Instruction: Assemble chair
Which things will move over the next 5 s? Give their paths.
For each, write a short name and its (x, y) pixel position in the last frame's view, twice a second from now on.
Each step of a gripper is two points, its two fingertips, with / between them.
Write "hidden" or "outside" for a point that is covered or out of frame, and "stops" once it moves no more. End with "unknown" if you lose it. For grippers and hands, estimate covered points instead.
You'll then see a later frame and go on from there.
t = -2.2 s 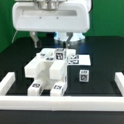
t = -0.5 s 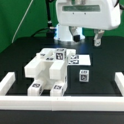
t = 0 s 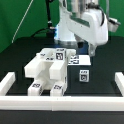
white cube nut with marker tags: (84, 76) (84, 76) (84, 76) (84, 76) (84, 76) (84, 76) (84, 76) (84, 75) (86, 69) (89, 57) (89, 43)
gripper: (81, 48)/(90, 54) (85, 54)/(95, 61) (86, 57)/(89, 64) (85, 58)/(89, 64) (85, 62)/(85, 69) (84, 67)/(84, 75) (86, 71)/(87, 80) (86, 74)/(86, 77) (86, 74)/(86, 77) (90, 56)/(92, 59) (91, 44)/(92, 46)

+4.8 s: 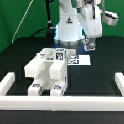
white cube nut with marker tags: (89, 45) (88, 40) (67, 34) (58, 36) (44, 40) (38, 43) (38, 47) (38, 49) (37, 50) (36, 51) (36, 52)
gripper: (90, 43)/(92, 45) (89, 41)/(92, 43) (64, 34)/(72, 34) (58, 35)/(66, 35) (34, 41)/(43, 41) (34, 44)/(42, 44) (34, 47)/(43, 47) (34, 49)/(43, 49) (33, 51)/(42, 52) (31, 51)/(43, 52) (27, 51)/(47, 52)

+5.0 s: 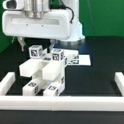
white cube nut with marker tags: (36, 52) (36, 52) (36, 52) (36, 52) (35, 52) (33, 52) (34, 52) (35, 52) (37, 51) (47, 48) (47, 48)
white toy chair assembly: (48, 71) (48, 71) (48, 71) (48, 71) (47, 71) (46, 71) (46, 71) (47, 72) (47, 71) (52, 66) (52, 66)
gripper: (27, 51)/(47, 52) (27, 51)/(47, 52) (24, 43)/(44, 44) (24, 44)/(44, 45) (25, 48)/(41, 49) (29, 48)/(37, 49) (29, 48)/(37, 49) (33, 49)/(36, 51) (33, 48)/(37, 52) (28, 49)/(43, 52) (33, 45)/(51, 46)

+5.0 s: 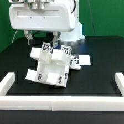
white cube nut with marker tags: (47, 48) (44, 49) (38, 51) (38, 51) (38, 52) (38, 52) (37, 52) (37, 52) (37, 52) (36, 52) (35, 53)
white toy chair assembly: (52, 66) (51, 68) (49, 70) (49, 70) (49, 71) (49, 71) (49, 71) (49, 71) (48, 71) (48, 71) (46, 71)
gripper: (33, 45)/(51, 46) (36, 50)/(54, 52) (26, 58)/(45, 62) (22, 57)/(41, 61) (23, 40)/(42, 40) (25, 38)/(44, 38) (28, 49)/(46, 51) (29, 51)/(45, 53) (34, 51)/(40, 53) (35, 52)/(36, 54) (37, 52)/(34, 55)

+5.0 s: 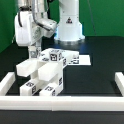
white cube nut with marker tags: (35, 53) (35, 53) (35, 53) (35, 53) (35, 53) (34, 53) (34, 54) (34, 54) (34, 54) (37, 54) (38, 54)
white toy chair assembly: (46, 71) (46, 71) (46, 71) (46, 71) (47, 71) (46, 72) (46, 72) (46, 72) (46, 72) (49, 72) (49, 72)
gripper: (37, 52)/(34, 55) (32, 50)/(39, 55) (27, 52)/(43, 55) (31, 52)/(38, 54) (33, 52)/(36, 55) (34, 53)/(32, 55) (35, 52)/(31, 56) (29, 51)/(38, 55) (26, 52)/(44, 54) (33, 54)/(43, 55) (36, 54)/(41, 56)

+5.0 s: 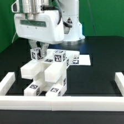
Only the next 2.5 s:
gripper: (36, 54)/(41, 56) (38, 54)/(37, 56) (41, 55)/(36, 57) (44, 54)/(34, 58) (46, 39)/(37, 40) (46, 39)/(37, 40)

